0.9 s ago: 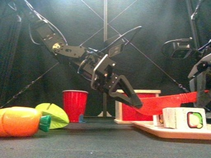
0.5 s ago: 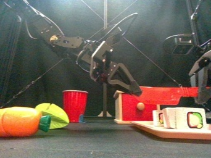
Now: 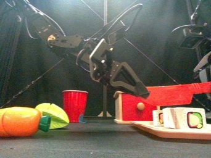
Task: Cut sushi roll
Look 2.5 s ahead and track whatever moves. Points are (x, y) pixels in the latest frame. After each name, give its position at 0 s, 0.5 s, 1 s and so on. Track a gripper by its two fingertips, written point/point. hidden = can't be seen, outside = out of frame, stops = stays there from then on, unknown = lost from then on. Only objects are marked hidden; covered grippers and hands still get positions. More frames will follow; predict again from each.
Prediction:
red plastic knife: (175, 94) (175, 96) (175, 98) (175, 102) (175, 109) (173, 116)
left gripper: (148, 96)/(145, 96) (149, 99)/(146, 98) (149, 100)/(146, 99) (148, 104)/(145, 103) (149, 109)/(147, 108) (147, 117)/(144, 116)

